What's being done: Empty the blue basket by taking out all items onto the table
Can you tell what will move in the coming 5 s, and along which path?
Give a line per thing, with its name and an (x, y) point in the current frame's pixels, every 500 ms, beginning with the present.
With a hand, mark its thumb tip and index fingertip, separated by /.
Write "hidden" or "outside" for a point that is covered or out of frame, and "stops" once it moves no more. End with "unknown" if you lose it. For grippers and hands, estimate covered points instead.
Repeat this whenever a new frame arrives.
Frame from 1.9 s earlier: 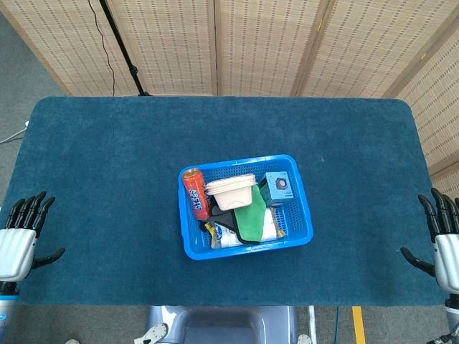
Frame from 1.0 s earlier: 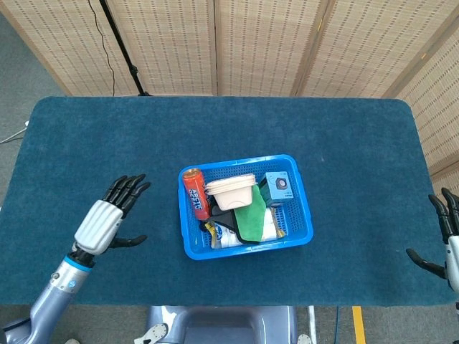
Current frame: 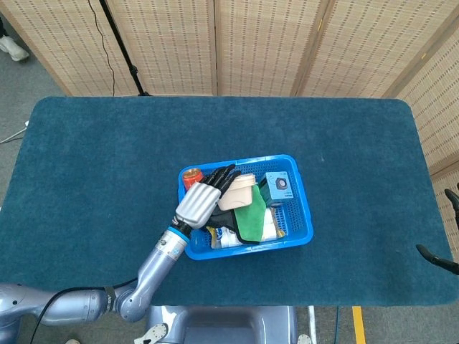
beige lidded food container: (232, 191) (223, 173) (175, 142) (132, 131) (152, 150) (155, 168) stops
orange soda can: (197, 194) (197, 194) (197, 194) (197, 194) (197, 194) (197, 194) (197, 194) (198, 194) (201, 193) (194, 178) (155, 179)
left robot hand: (220, 214)/(240, 173) (216, 204)/(228, 157) (174, 173)/(176, 126) (131, 155)/(132, 112) (142, 175)/(157, 130) (169, 186)/(196, 153) (191, 193)/(217, 163) (204, 198)/(229, 169) (204, 199)/(224, 176) (189, 187)/(207, 165) (143, 184)/(158, 161)
right robot hand: (417, 246)/(445, 190) (415, 247)/(441, 191) (407, 249)/(428, 193) (395, 247)/(409, 193) (396, 245)/(410, 191) (401, 242)/(418, 188) (407, 239)/(426, 186) (410, 238)/(432, 184) (410, 238)/(432, 184) (407, 240)/(429, 186) (400, 244)/(418, 190)

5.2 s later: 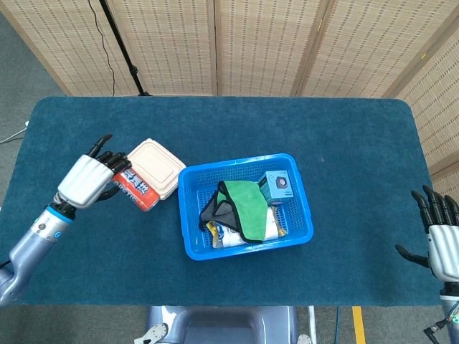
orange soda can: (133, 186) (124, 212) (133, 206) stops
green and grey cloth: (237, 210) (237, 210) (237, 210) (237, 210) (239, 210) (240, 207) (214, 195) (156, 181) (107, 183) (106, 188) (105, 189)
left robot hand: (119, 187)/(131, 165) (110, 214)/(120, 193) (133, 222)/(154, 182) (196, 220)/(224, 186) (228, 221)/(253, 195) (233, 216)/(252, 199) (213, 197)/(225, 182) (151, 182)/(164, 162) (95, 187)/(103, 159) (75, 203)/(76, 153) (66, 221)/(57, 166)
right robot hand: (397, 246)/(412, 191) (391, 249)/(402, 194) (394, 247)/(407, 193) (400, 244)/(416, 190) (406, 241)/(425, 188) (404, 241)/(423, 187) (403, 243)/(421, 188) (399, 246)/(416, 191) (392, 245)/(404, 189) (382, 237)/(385, 181) (333, 222)/(316, 169)

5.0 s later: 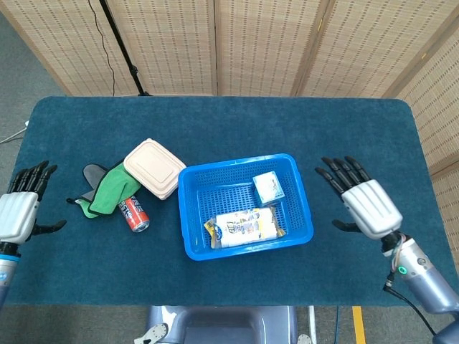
small light blue box: (268, 189) hidden (268, 189) (268, 189) (268, 189) (268, 189) (269, 189) (277, 174) (313, 153) (336, 173) (323, 214)
left robot hand: (66, 221)/(57, 166) (61, 226)/(47, 169) (60, 224)/(46, 168) (62, 225)/(48, 169) (63, 226)/(49, 169) (65, 226)/(52, 170) (66, 226)/(54, 170) (68, 227)/(58, 171) (69, 229)/(60, 173) (67, 231)/(56, 174) (66, 230)/(55, 174)
right robot hand: (333, 222)/(316, 169) (270, 218)/(238, 177) (268, 213)/(236, 176) (271, 209)/(240, 173) (275, 208)/(246, 173) (277, 208)/(250, 176) (275, 206)/(250, 177) (284, 191)/(261, 159) (321, 170)/(302, 132) (335, 178)/(319, 135) (293, 200)/(268, 153)

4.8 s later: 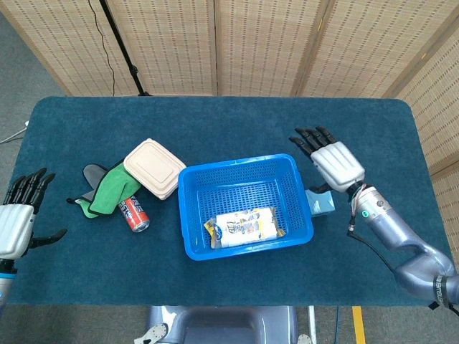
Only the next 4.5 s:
small light blue box: (320, 201) (328, 232) stops
white and yellow plastic package: (245, 228) (245, 228) (245, 228) (245, 228) (245, 228) (243, 227) (236, 213) (264, 164) (308, 134) (333, 155)
left robot hand: (66, 231)/(54, 174) (67, 230)/(57, 173) (70, 227)/(60, 172) (70, 229)/(62, 173) (70, 230)/(62, 174) (70, 230)/(62, 174) (72, 230)/(64, 175) (72, 231)/(65, 175) (74, 233)/(68, 178) (73, 235)/(66, 180)
right robot hand: (310, 188)/(290, 138) (267, 218)/(236, 176) (260, 229)/(230, 189) (259, 233)/(235, 191) (263, 241)/(240, 199) (263, 240)/(241, 200) (249, 226)/(232, 190) (273, 176)/(267, 148) (312, 145)/(313, 121) (313, 158)/(312, 110)

